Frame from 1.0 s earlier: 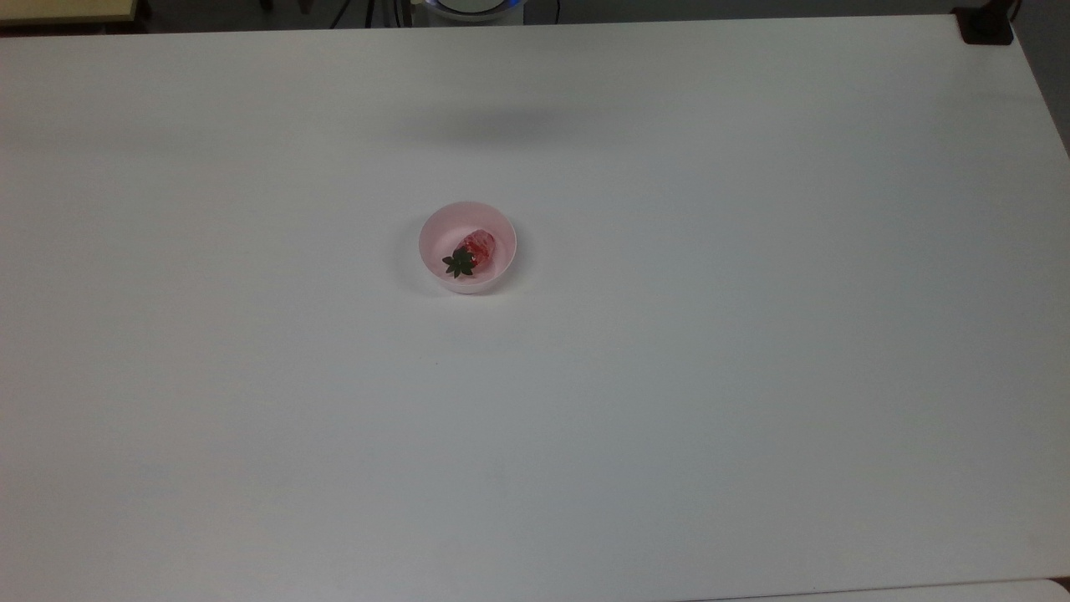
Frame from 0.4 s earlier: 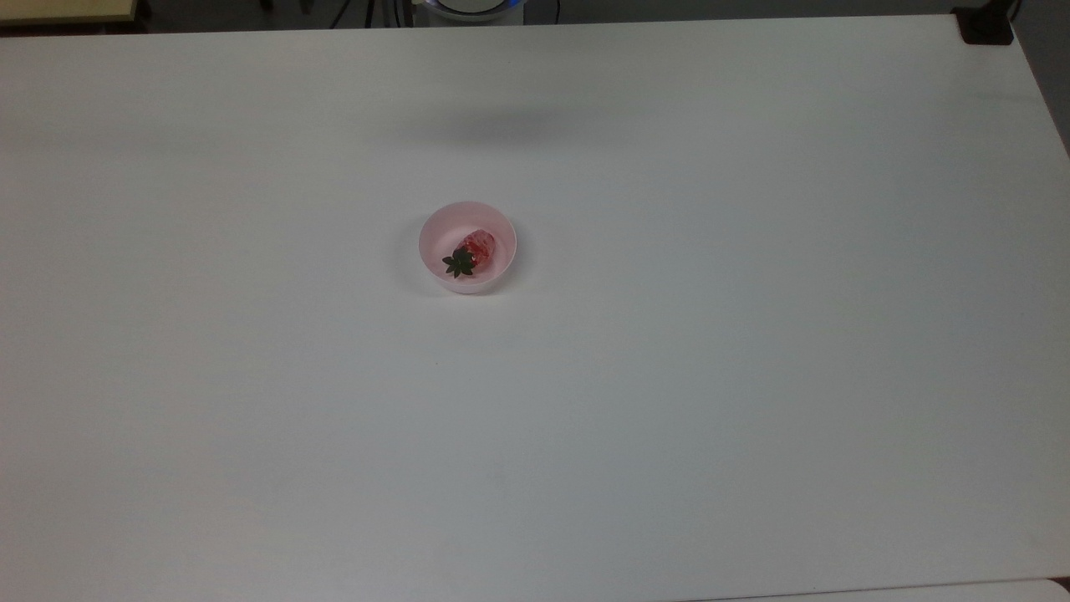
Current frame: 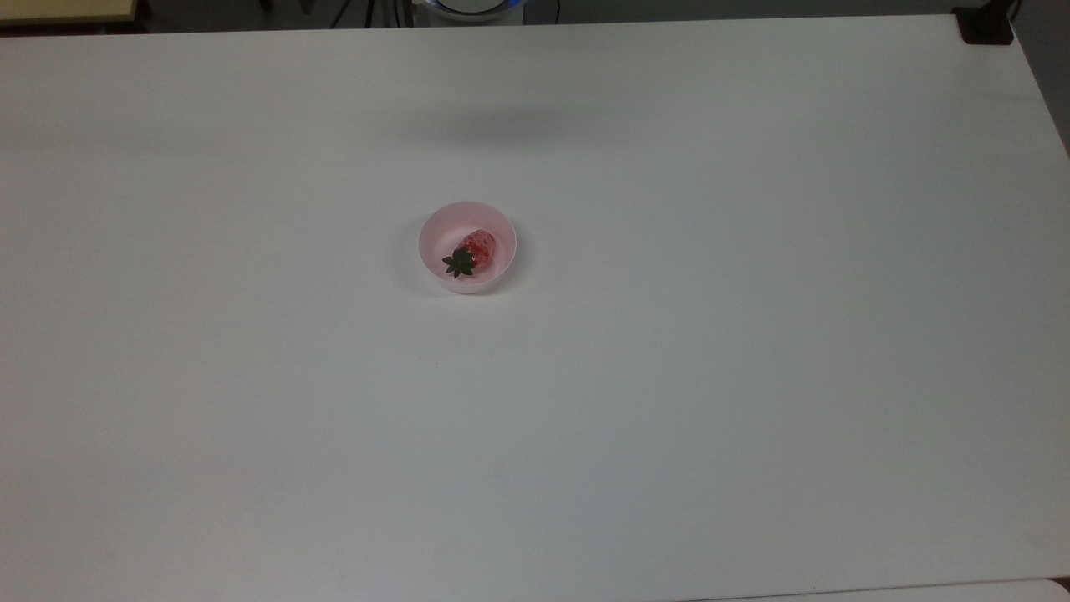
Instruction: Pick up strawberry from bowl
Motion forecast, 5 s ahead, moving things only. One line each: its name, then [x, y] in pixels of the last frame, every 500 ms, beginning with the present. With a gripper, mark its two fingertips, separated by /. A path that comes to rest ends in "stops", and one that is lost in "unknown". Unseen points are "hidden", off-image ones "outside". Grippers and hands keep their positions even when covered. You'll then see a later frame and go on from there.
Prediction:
red toy strawberry: [471, 254] [471, 254] [471, 254] [471, 254] [471, 254] [471, 254] [480, 255] [477, 256] [428, 234] [339, 203] [315, 229]
black two-finger gripper: [306, 13]/[411, 5] [309, 17]/[415, 7] [314, 48]/[415, 40] [352, 143]/[433, 155] [428, 223]/[491, 243] [440, 237]/[488, 254] [456, 249]/[496, 260] [459, 255]/[494, 264] [411, 236]/[446, 244] [321, 207]/[358, 209] [288, 228]/[335, 233]

